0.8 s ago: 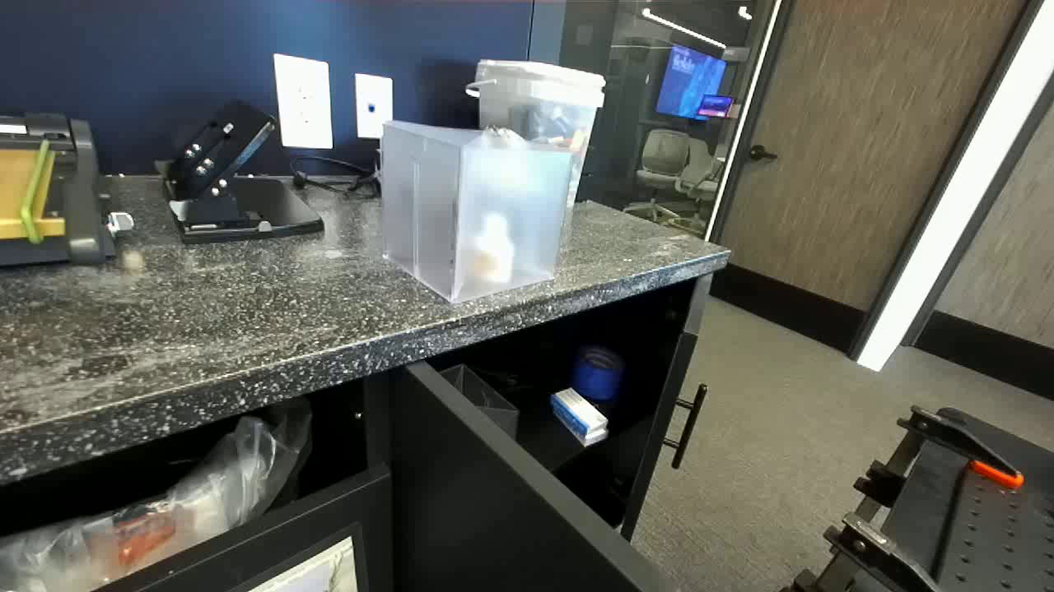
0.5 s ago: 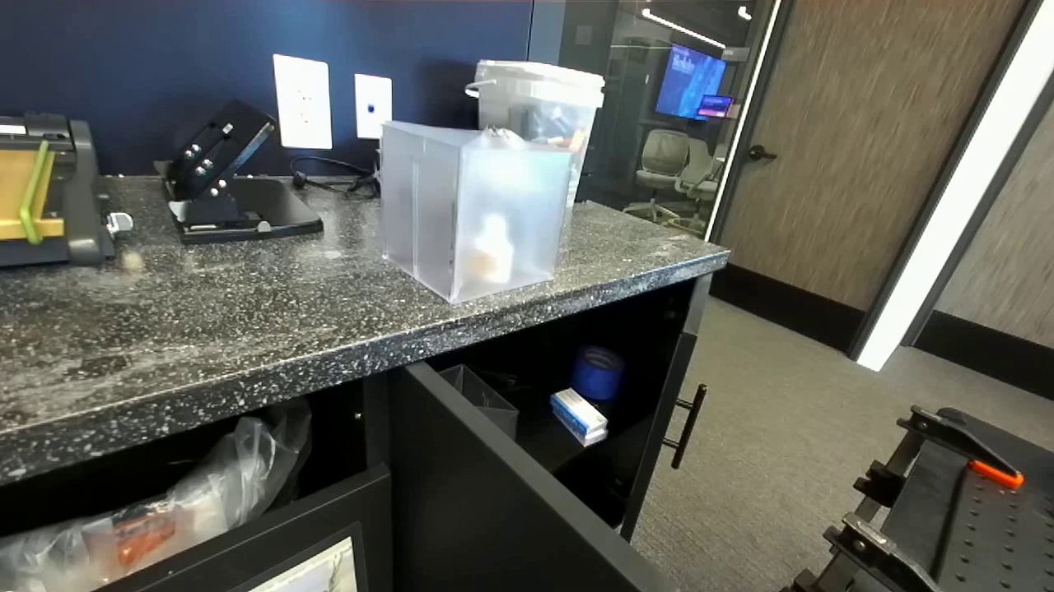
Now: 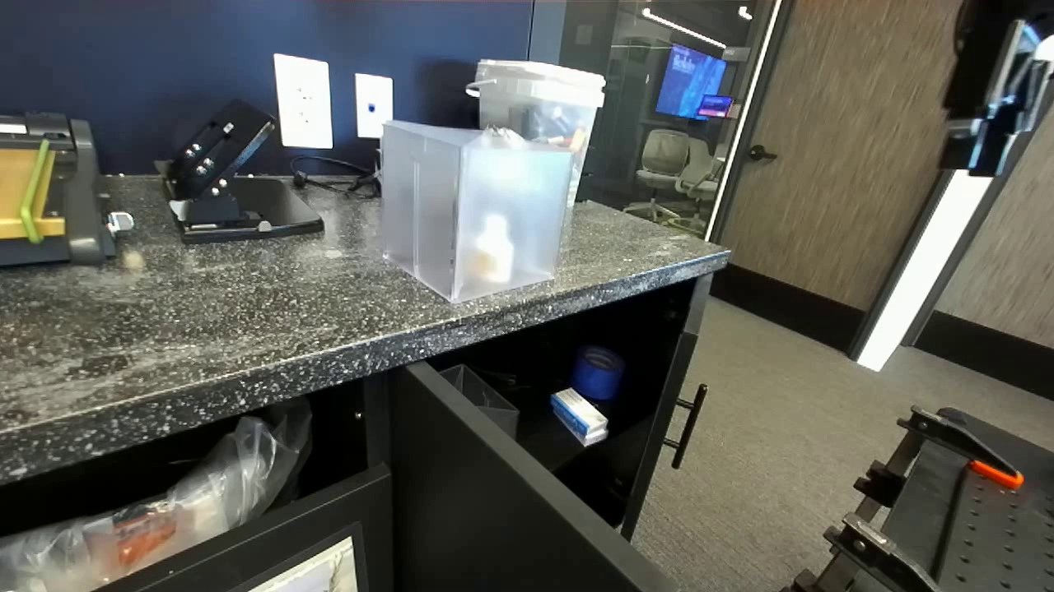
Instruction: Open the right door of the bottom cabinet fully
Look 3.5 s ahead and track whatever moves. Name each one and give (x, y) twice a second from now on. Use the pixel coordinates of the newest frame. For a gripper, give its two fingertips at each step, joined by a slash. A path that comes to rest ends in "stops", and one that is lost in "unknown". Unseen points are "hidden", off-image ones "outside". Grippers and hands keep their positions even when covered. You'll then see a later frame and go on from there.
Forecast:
black cabinet door with bar handle: (667, 411) (667, 411) (667, 411) (667, 411) (674, 415) (721, 432) stops
gripper: (982, 173)/(955, 169) (747, 207)/(698, 191) (657, 282)/(603, 276) (658, 319)/(605, 317) (667, 346)/(615, 347) (795, 385)/(740, 395) (930, 403)/(869, 422) (908, 372)/(851, 389)

